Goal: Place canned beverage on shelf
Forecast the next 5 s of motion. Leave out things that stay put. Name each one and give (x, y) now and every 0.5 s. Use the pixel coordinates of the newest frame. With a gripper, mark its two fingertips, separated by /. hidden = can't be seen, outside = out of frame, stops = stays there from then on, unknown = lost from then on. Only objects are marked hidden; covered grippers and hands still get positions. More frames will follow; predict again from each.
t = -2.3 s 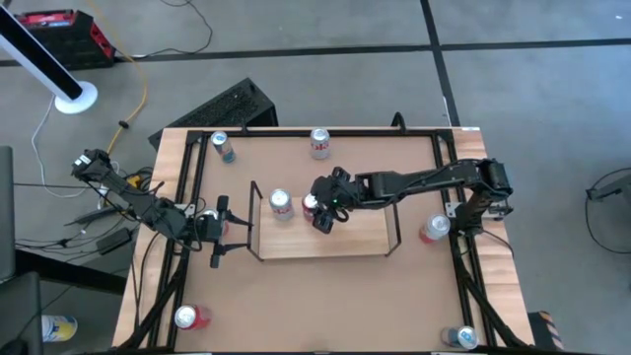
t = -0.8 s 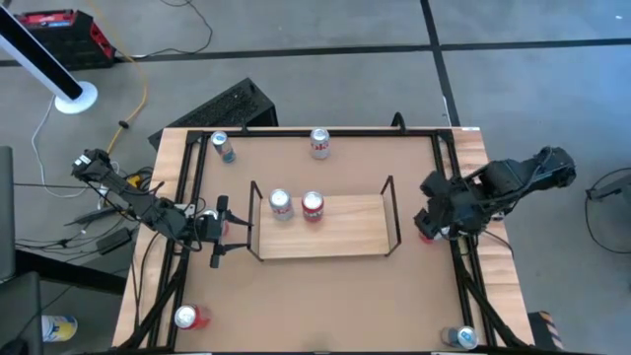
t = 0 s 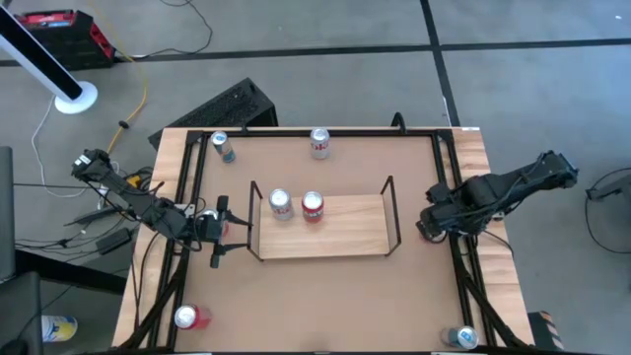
silver and red soda can: (434, 229) (434, 229) (434, 229) (434, 229) (433, 226) (421, 196) (400, 174) (379, 152) (357, 180) (347, 200) (346, 205)
robot's right gripper: (431, 226)/(449, 215) (435, 227)/(453, 217) (433, 225)/(453, 217) (433, 227)/(453, 219) (434, 225)/(450, 217) (424, 195)/(439, 187) (405, 151)/(420, 141) (375, 152)/(386, 140) (357, 179)/(363, 164) (349, 200)/(351, 184) (348, 207)/(348, 190)

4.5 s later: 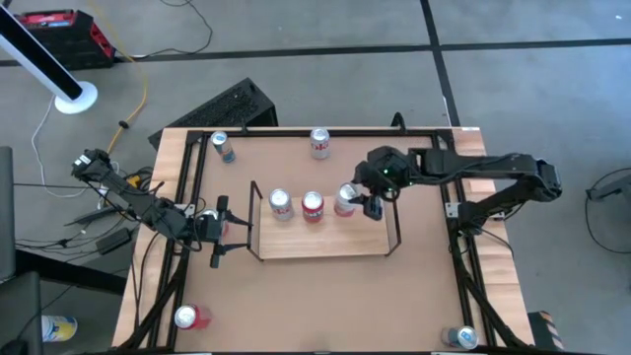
robot's right gripper: (349, 200)/(351, 184) (348, 207)/(348, 190) (346, 209)/(345, 193) (349, 210)/(351, 194) (349, 209)/(351, 191) (347, 200)/(356, 183) (343, 208)/(353, 190) (343, 208)/(353, 192) (344, 213)/(350, 196) (344, 210)/(346, 193) (345, 204)/(345, 187)

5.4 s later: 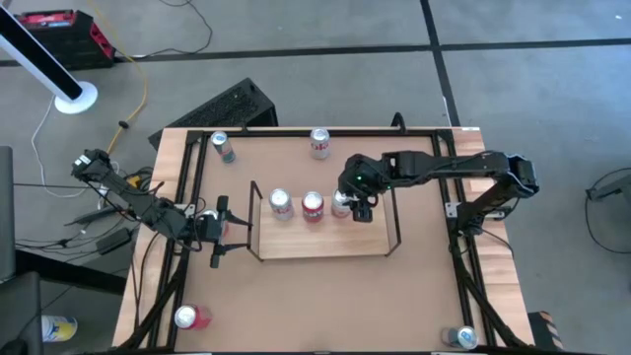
robot's right gripper: (345, 206)/(345, 189) (345, 207)/(346, 190) (344, 208)/(344, 190) (356, 224)/(355, 206) (366, 233)/(365, 221) (357, 215)/(357, 214) (354, 210)/(354, 209) (362, 218)/(362, 217) (404, 278)/(404, 278) (440, 314)/(442, 314) (452, 340)/(457, 338)

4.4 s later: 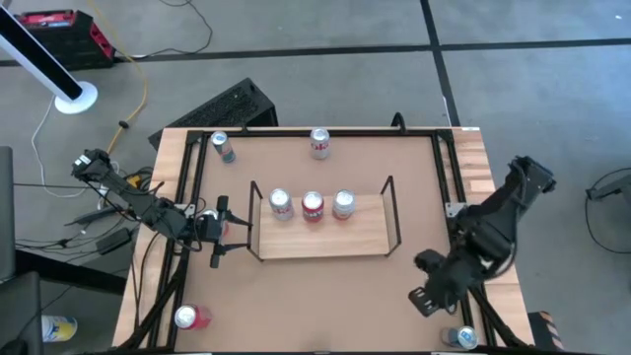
slim blue-grey can: (459, 337) (459, 337) (459, 337) (459, 337) (459, 337) (459, 338) (455, 334) (436, 310) (419, 288) (414, 283) (411, 283)
robot's right gripper: (434, 309)/(436, 309) (445, 336)/(449, 335) (458, 335)/(473, 328) (452, 341)/(480, 330) (459, 347)/(484, 333) (456, 352)/(480, 338) (458, 353)/(476, 339) (443, 336)/(460, 326) (417, 293)/(432, 284) (415, 289)/(430, 280) (411, 288)/(429, 277)

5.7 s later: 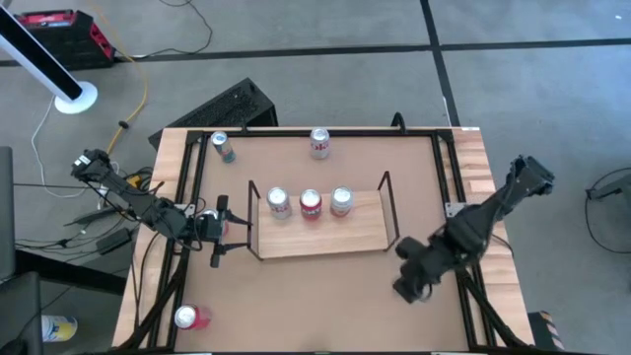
slim blue-grey can: (413, 287) (409, 285) (408, 284) (409, 284) (409, 284) (410, 285) (406, 284) (402, 283) (397, 282) (363, 254) (371, 219)
robot's right gripper: (406, 295)/(421, 282) (406, 291)/(418, 273) (404, 289)/(415, 271) (406, 288)/(416, 269) (406, 288)/(415, 269) (406, 289)/(414, 269) (410, 295)/(415, 274) (410, 294)/(416, 275) (403, 291)/(407, 274) (372, 260)/(374, 242) (376, 227)/(375, 209)

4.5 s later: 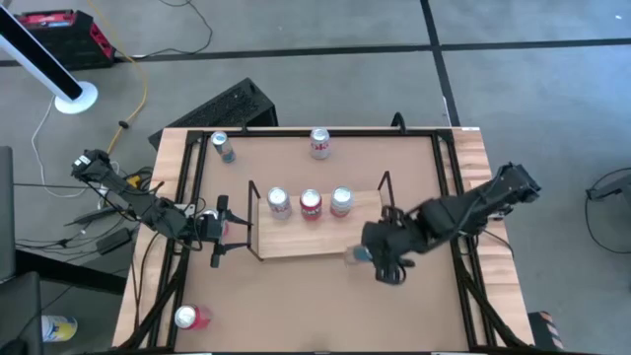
slim blue-grey can: (363, 254) (371, 219) (372, 206) (370, 194) (370, 191) (370, 196) stops
robot's right gripper: (372, 260)/(374, 242) (376, 227)/(375, 209) (380, 215)/(379, 197) (381, 199)/(378, 182) (380, 195)/(376, 178) (381, 199)/(376, 184) (379, 202)/(375, 186) (379, 205)/(375, 183) (379, 206)/(375, 184) (363, 193)/(362, 169) (369, 207)/(373, 182)

